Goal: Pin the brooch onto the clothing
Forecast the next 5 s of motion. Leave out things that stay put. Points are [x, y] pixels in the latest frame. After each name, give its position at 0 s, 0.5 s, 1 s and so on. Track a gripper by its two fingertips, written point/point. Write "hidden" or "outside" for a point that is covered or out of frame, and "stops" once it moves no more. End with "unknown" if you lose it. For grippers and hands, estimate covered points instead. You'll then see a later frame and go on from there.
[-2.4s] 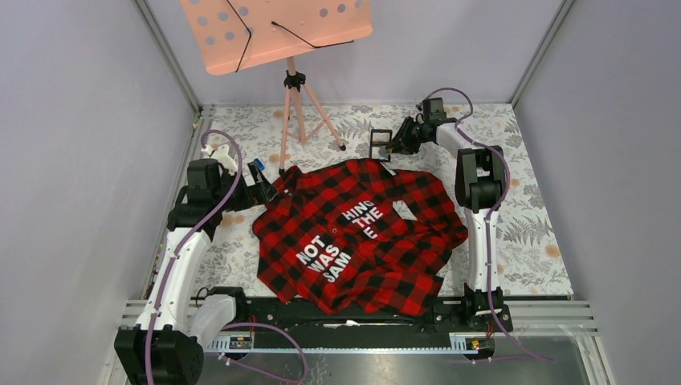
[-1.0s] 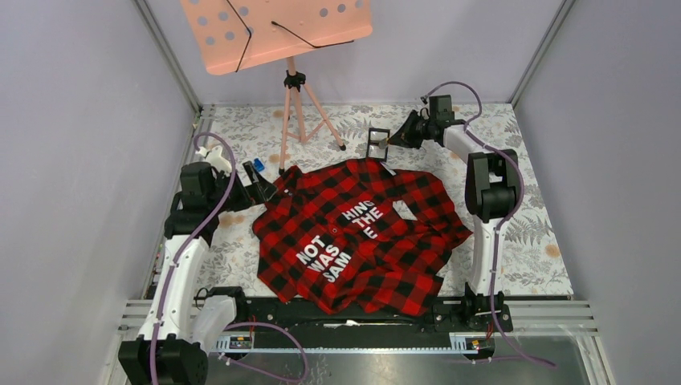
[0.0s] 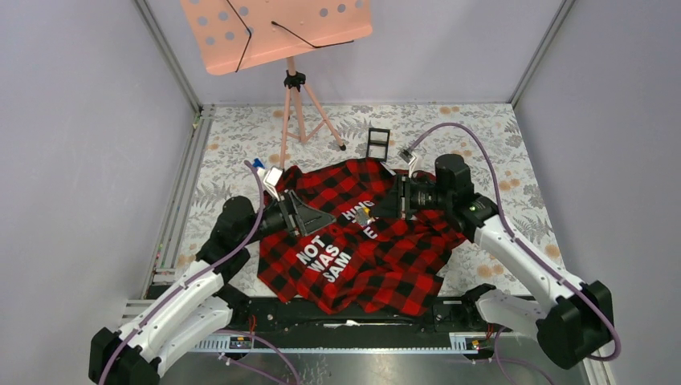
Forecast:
round brooch: [362, 216] [358, 218] [356, 220] [354, 223] [349, 229] [349, 228] hidden hidden hidden [354, 224] [357, 206]
robot's left gripper: [325, 216]/[335, 217] [345, 222]/[350, 227] [350, 222]/[351, 224] [351, 222]/[351, 222] [342, 228]/[342, 228] [342, 232]/[343, 232] [348, 233]/[348, 233] [350, 236]/[350, 237] [350, 234]/[350, 235] [330, 226]/[357, 244] [316, 212]/[339, 213]
robot's right gripper: [370, 212]/[370, 212] [365, 213]/[365, 213] [362, 217]/[362, 217] [360, 218]/[360, 218] [359, 203]/[367, 203] [353, 217]/[360, 221] [350, 224]/[357, 227] [351, 227]/[356, 229] [349, 229]/[350, 230] [355, 225]/[356, 225] [363, 205]/[363, 205]

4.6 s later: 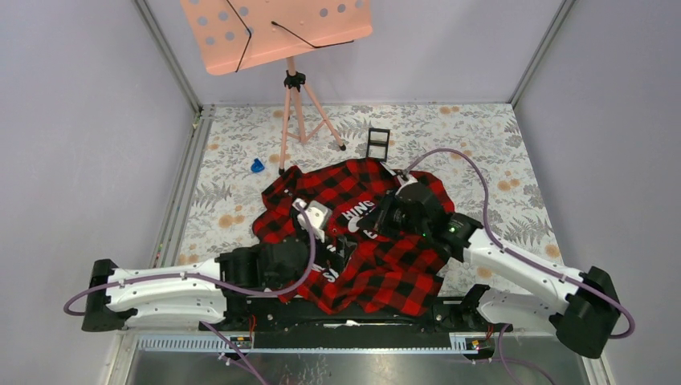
round brooch: [354, 224] [359, 199] [353, 197] [349, 197] [344, 200] [346, 216] [350, 224] stops
robot's left gripper: [327, 226]/[355, 243] [321, 209]/[339, 207] [347, 210]/[354, 210] [346, 203]/[348, 202] [344, 201]/[344, 201] [344, 219]/[344, 219] [348, 226]/[349, 227] stops
robot's right gripper: [358, 223]/[359, 223] [365, 200]/[365, 200] [359, 198]/[360, 198] [354, 200]/[354, 200] [353, 202]/[356, 202] [352, 209]/[356, 209] [353, 221]/[353, 220] stops

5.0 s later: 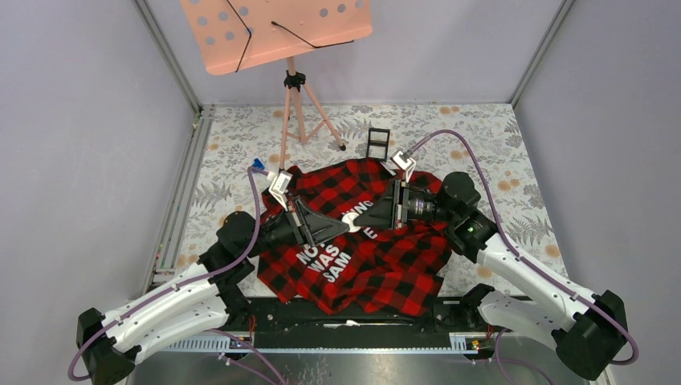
round brooch: [351, 221] [350, 220] [349, 222] [347, 222] [323, 206] [313, 184] [307, 172] [303, 172] [305, 177] [308, 188] [319, 200]
robot's left gripper: [349, 225]/[349, 225] [348, 224]/[349, 225] [348, 226]/[348, 227] [347, 226]/[347, 227] [323, 214]/[324, 214] [307, 180]/[308, 180] [303, 175]/[304, 174] [302, 175]/[302, 174] [303, 175]/[304, 175] [304, 180]/[305, 179] [321, 199]/[321, 199]
robot's right gripper: [353, 221]/[353, 221] [352, 220]/[352, 220] [350, 222]/[350, 222] [349, 224]/[351, 223] [367, 215]/[381, 211] [370, 223]/[392, 221] [337, 206]/[353, 201] [331, 199]/[347, 193] [342, 200]/[345, 198] stops

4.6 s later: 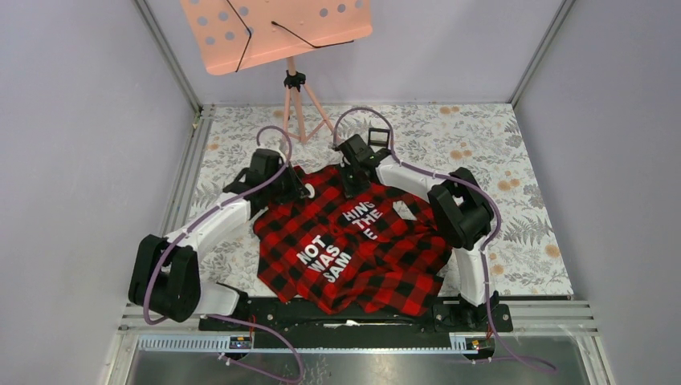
round brooch: [309, 191] [323, 203] [327, 205] [329, 202] [331, 200] [333, 200] stops
robot's left gripper: [308, 192]/[309, 192] [324, 205]/[324, 205] [327, 206]/[328, 206] [330, 204]/[330, 204] [332, 202]/[332, 202] [335, 200]/[335, 200] stops
robot's right gripper: [346, 197]/[346, 197] [345, 198]/[345, 198] [341, 197]/[341, 197] [340, 203]/[340, 203] [340, 204]/[340, 204] [340, 210]/[340, 210] [344, 201]/[344, 201] [342, 203]/[342, 203] [344, 210]/[344, 210] [344, 202]/[344, 202] [343, 207]/[343, 207]

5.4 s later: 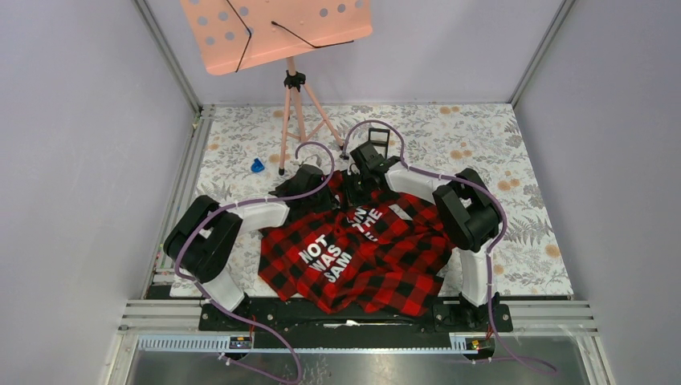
robot's right gripper: [343, 210]/[343, 210] [342, 211]/[342, 211] [344, 206]/[352, 204] [356, 205]/[371, 202] [350, 204]/[361, 200] [349, 208]/[355, 206] [349, 210]/[353, 209] [347, 210]/[350, 209] [346, 211]/[348, 210] [351, 205]/[356, 204] [351, 207]/[355, 206]

